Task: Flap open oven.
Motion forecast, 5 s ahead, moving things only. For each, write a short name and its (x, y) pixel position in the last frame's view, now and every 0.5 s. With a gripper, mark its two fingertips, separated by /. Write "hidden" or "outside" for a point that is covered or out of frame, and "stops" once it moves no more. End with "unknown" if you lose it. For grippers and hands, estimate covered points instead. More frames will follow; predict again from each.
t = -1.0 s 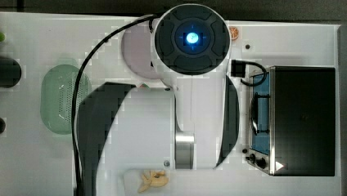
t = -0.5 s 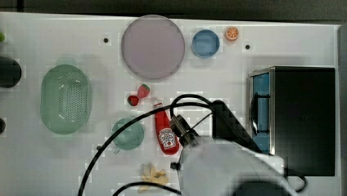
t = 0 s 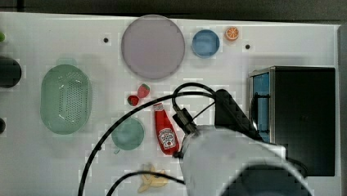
blue oven door with black handle: (260, 113) (260, 113) (260, 113) (260, 113) (260, 113) (260, 113) (260, 113) (259, 113) (249, 113) (235, 112) (230, 112)
gripper: (201, 145)/(189, 128) (204, 141)/(197, 130) (232, 128)/(223, 120) (261, 124)/(252, 121) (276, 126)/(266, 123) (271, 122)/(262, 120) (271, 119)/(262, 117) (261, 116)/(252, 116) (239, 112)/(231, 113) (223, 112)/(216, 113) (211, 118)/(206, 119)

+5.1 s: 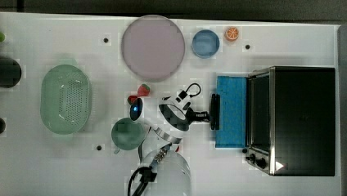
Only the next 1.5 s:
gripper: (209, 119)/(204, 120) (209, 117)/(202, 117) (205, 101)/(198, 96) (210, 113)/(202, 104)

